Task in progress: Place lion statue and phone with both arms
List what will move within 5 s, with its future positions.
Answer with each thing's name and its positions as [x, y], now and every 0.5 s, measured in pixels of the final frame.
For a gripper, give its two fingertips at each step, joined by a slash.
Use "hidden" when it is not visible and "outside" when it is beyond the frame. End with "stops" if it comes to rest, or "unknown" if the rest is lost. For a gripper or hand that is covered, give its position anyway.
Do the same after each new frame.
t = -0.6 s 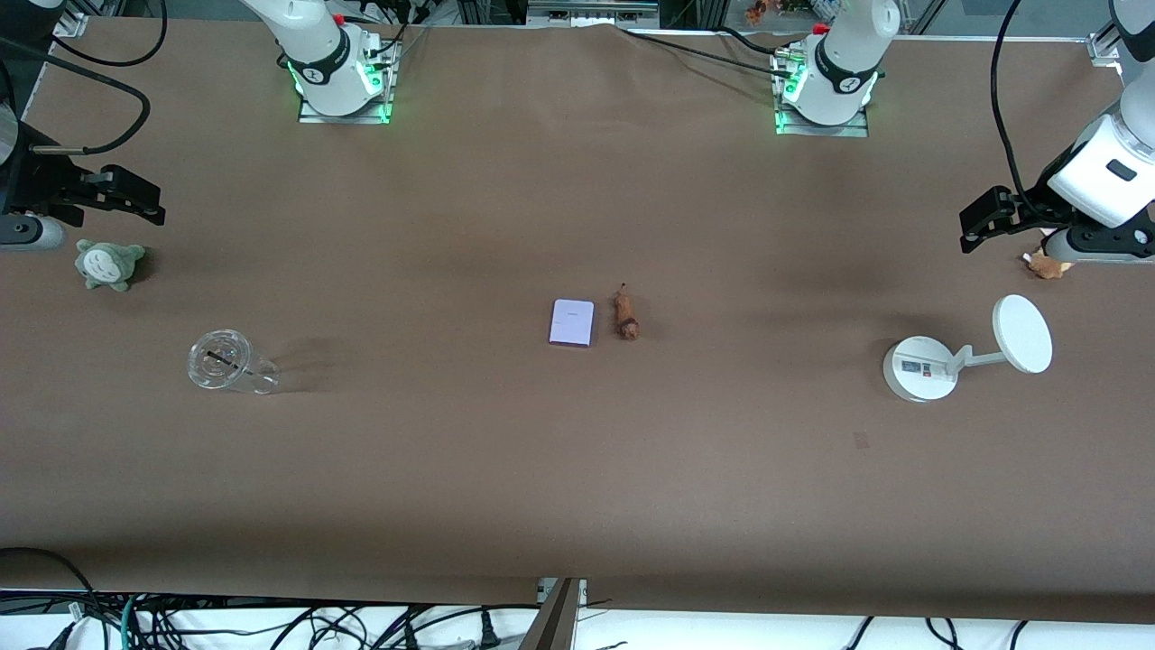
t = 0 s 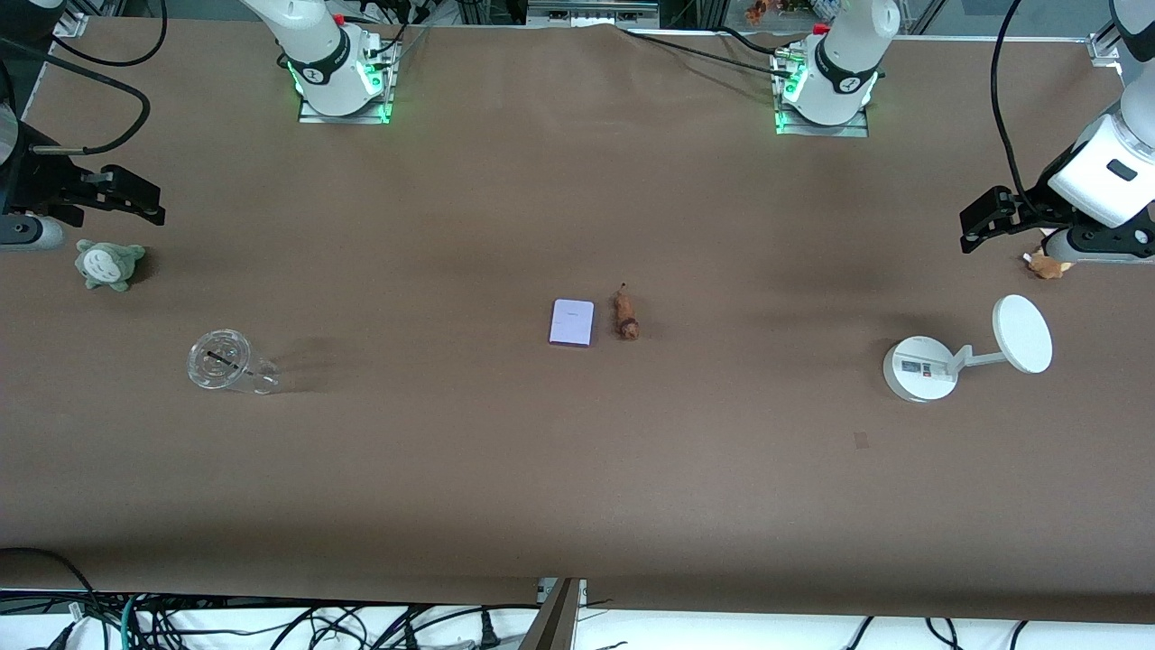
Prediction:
robot's left gripper: [964, 247]/[1039, 249] [962, 245]/[1037, 247] [916, 251]/[984, 256] [801, 294]/[860, 302] [650, 312]/[701, 315] [610, 330]/[656, 335] [597, 318]/[637, 322] [622, 315]/[639, 316] [724, 337]/[743, 334] [833, 362]/[853, 363] [855, 372]/[874, 375]
robot's right gripper: [86, 221]/[160, 219] [88, 223]/[161, 222] [112, 245]/[182, 243] [148, 263]/[215, 259] [198, 301]/[259, 294] [262, 341]/[318, 336] [328, 344]/[383, 339] [374, 341]/[427, 337] [436, 330]/[488, 331] [513, 316]/[560, 322] [540, 302]/[587, 307]

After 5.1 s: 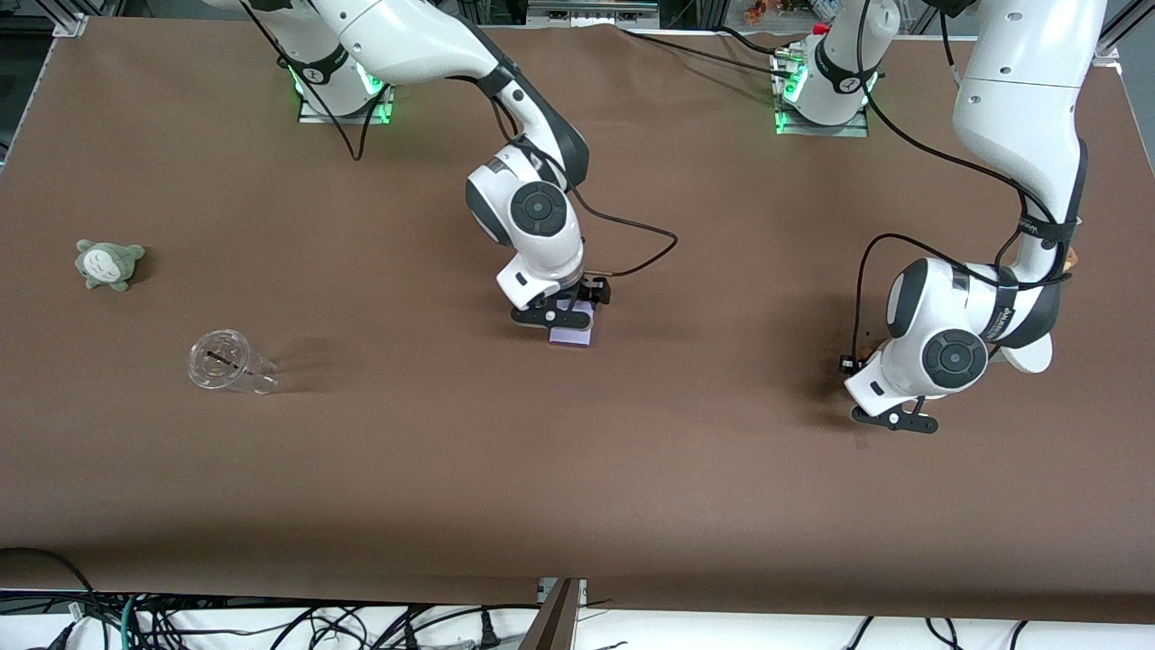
lavender phone: [572, 321] [572, 321] [572, 321] [572, 321] [534, 335] [472, 356] [410, 378] [375, 383] [352, 381] [330, 379] [330, 379]
robot's left gripper: [855, 371]/[874, 374] [842, 369]/[884, 375] [876, 365]/[937, 373] [949, 337]/[1027, 342] [963, 322]/[1045, 327] [966, 292]/[1046, 296] [967, 251]/[1044, 253] [952, 249]/[1029, 253] stops
robot's right gripper: [544, 301]/[591, 305] [553, 303]/[599, 306] [550, 306]/[596, 309] [553, 306]/[598, 309] [557, 309]/[596, 311] [523, 340]/[563, 344] [398, 371]/[441, 375] [327, 373]/[370, 374] [313, 366]/[356, 363] [306, 361]/[349, 357] [285, 369]/[338, 363]

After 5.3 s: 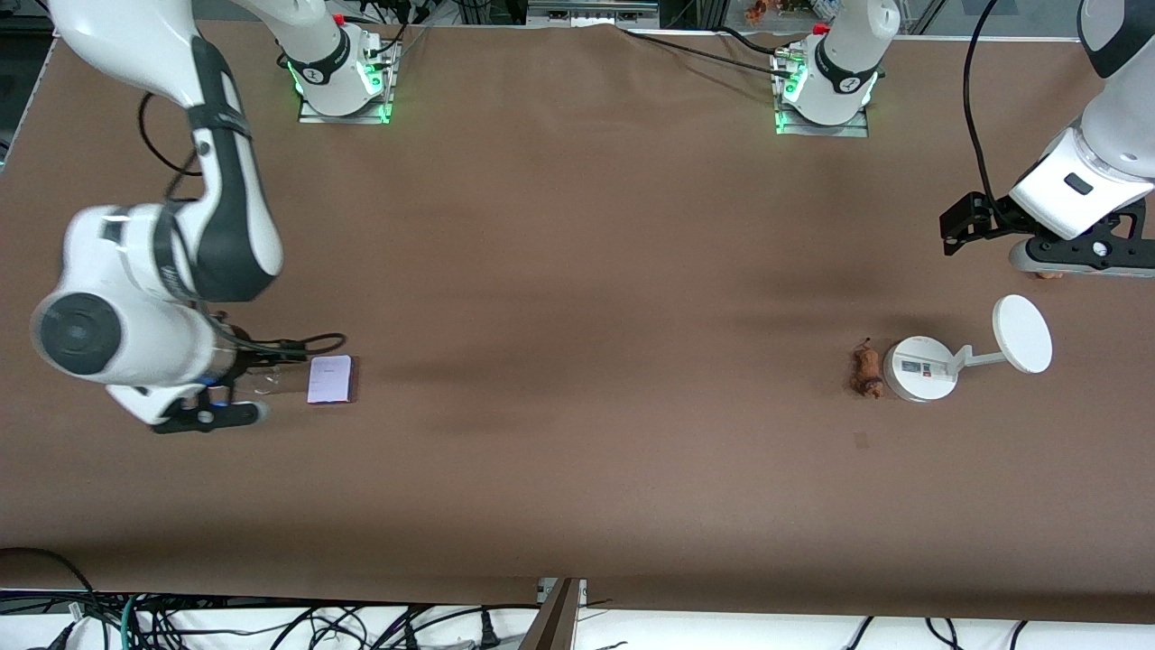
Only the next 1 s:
robot's right gripper: [234, 361]/[294, 356] [155, 319]/[223, 316] [103, 234]/[172, 230]

